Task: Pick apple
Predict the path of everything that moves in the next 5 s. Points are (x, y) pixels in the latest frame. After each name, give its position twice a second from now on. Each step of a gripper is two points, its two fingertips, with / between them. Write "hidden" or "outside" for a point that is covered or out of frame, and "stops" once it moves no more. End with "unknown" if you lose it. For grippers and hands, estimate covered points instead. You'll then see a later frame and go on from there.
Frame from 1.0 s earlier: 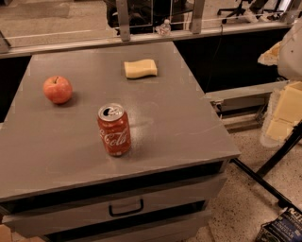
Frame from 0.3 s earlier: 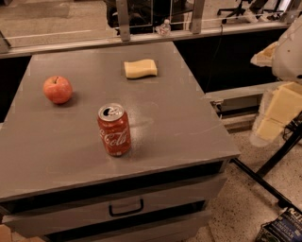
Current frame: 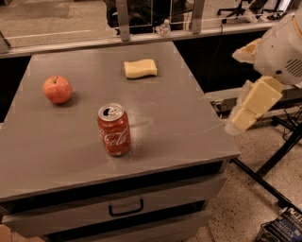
robot gripper: (230, 131)/(234, 56) (191, 107)/(206, 45) (174, 99)/(193, 40) (163, 97)/(183, 41) (147, 96)/(167, 42) (127, 97)/(145, 46) (105, 100)/(121, 51) (85, 103)/(99, 55) (68, 107)/(82, 61) (55, 110)/(70, 67) (49, 111)/(62, 71)

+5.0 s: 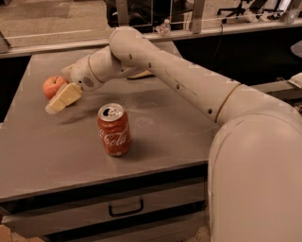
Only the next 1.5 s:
red apple: (58, 90) (61, 86) (64, 81) (73, 78)
robot gripper: (49, 111)/(62, 71) (53, 100)/(63, 69) (57, 90)/(65, 68) (66, 87)/(74, 63)

